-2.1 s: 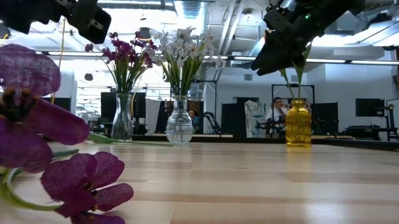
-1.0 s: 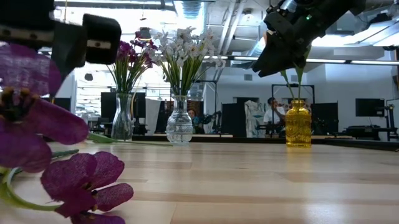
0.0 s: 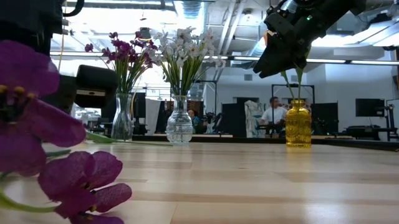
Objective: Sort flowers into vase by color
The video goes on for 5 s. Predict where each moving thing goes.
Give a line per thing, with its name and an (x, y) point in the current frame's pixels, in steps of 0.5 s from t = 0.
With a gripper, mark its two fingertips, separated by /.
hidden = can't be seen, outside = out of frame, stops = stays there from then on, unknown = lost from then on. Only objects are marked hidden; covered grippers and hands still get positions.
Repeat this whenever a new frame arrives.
purple flower bunch: (52, 141) (78, 133) (120, 85) (133, 22) (123, 15) (130, 16) (138, 22) (144, 31) (148, 34) (146, 39) (144, 42)
robot's left gripper: (20, 164)/outside (0, 166)/outside (65, 125)/(65, 125) (140, 12)/(140, 12) (132, 2)/(132, 2) (132, 19)/(132, 19) (140, 29)/(140, 29) (144, 46)/(144, 46) (145, 52)/(145, 52) (141, 55)/(141, 55) (138, 50)/(138, 50)

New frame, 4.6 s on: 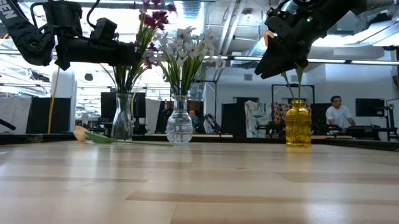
purple flower bunch: (146, 40) (144, 43) (142, 46) (141, 50) (141, 50) (140, 57) (139, 59) stops
robot's left gripper: (140, 55)/(140, 55) (138, 51)/(138, 51) (136, 59)/(136, 59) (136, 69)/(136, 69) (136, 70)/(136, 70) (134, 70)/(138, 69) (134, 67)/(141, 67) (128, 58)/(137, 57) (127, 40)/(134, 37) (131, 35)/(135, 28) (137, 47)/(138, 36)

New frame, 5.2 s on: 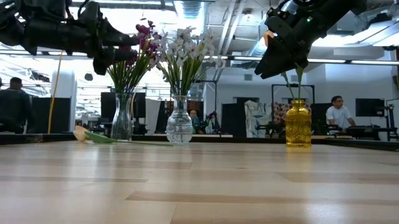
robot's left gripper: (137, 54)/(137, 43) (127, 85)/(131, 74) (114, 104)/(123, 92) (110, 124)/(123, 114) (125, 127)/(137, 117) (125, 133)/(137, 123) (110, 135)/(119, 129) (93, 133)/(103, 128) (88, 133)/(97, 128) (94, 138)/(103, 133) (92, 142)/(101, 137)

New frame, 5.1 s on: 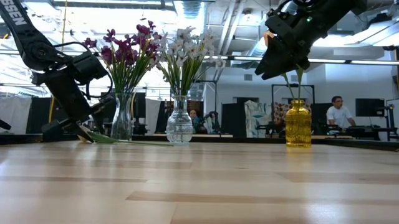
peach tulip: (110, 139) (109, 139) (104, 140) (98, 129) (93, 113) (93, 87) (109, 56) (134, 56) (164, 48) (177, 49) (183, 51)
robot's left gripper: (92, 142)/(101, 137) (93, 141)/(97, 139) (95, 141)/(96, 141) (97, 131)/(97, 131) (96, 111)/(96, 111) (117, 68)/(117, 68) (124, 16)/(124, 16) (143, 13)/(143, 13) (174, 0)/(174, 0) outside outside
robot's right gripper: (256, 74)/(263, 79) (256, 74)/(263, 79) (256, 74)/(263, 79) (258, 75)/(265, 80) (258, 75)/(265, 80) (253, 69)/(259, 76) (237, 43)/(243, 54) (205, 31)/(211, 44) (178, 18)/(182, 33) (175, 8)/(179, 22) (177, 14)/(178, 16)

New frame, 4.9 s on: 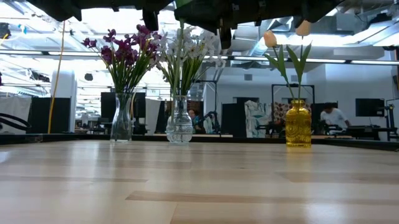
peach tulip: (178, 53) (215, 40) (262, 28) (286, 36) (293, 36) (296, 35) (305, 37) (308, 39) (305, 45) (304, 44) (305, 39)
robot's left gripper: outside outside (128, 22)/(128, 22) (112, 49)/(112, 49) stops
robot's right gripper: (177, 14)/(177, 16) outside outside (287, 4)/(287, 5) (294, 3)/(294, 4) outside outside (306, 25)/(307, 25) (301, 38)/(301, 38) (299, 31)/(300, 31) (303, 25)/(304, 25)

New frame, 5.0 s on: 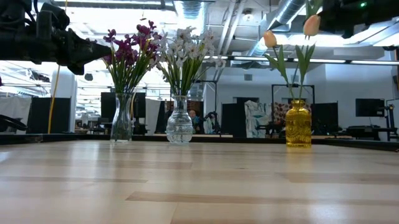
peach tulip: (305, 39) (310, 42) (311, 42) (311, 44) (309, 57) (312, 61) (315, 64) (318, 66) (320, 67) (315, 69) (313, 70)
yellow glass vase: (298, 125) (298, 125) (299, 125) (299, 125) (303, 125) (306, 125) (308, 126) stops
peach tulip: (304, 65) (304, 65) (306, 65) (305, 65) (312, 63) (312, 63) (313, 62) (313, 62) (314, 62) (313, 65) (313, 67)
robot's right gripper: (303, 25)/(304, 25) (308, 29)/(309, 30) (308, 31)/(309, 32) (308, 31)/(309, 32) (306, 55)/(307, 56) (306, 56)/(307, 57) (305, 50)/(310, 55) (325, 33)/(331, 41) outside/(343, 10) (311, 0)/(310, 0) (303, 17)/(303, 17)

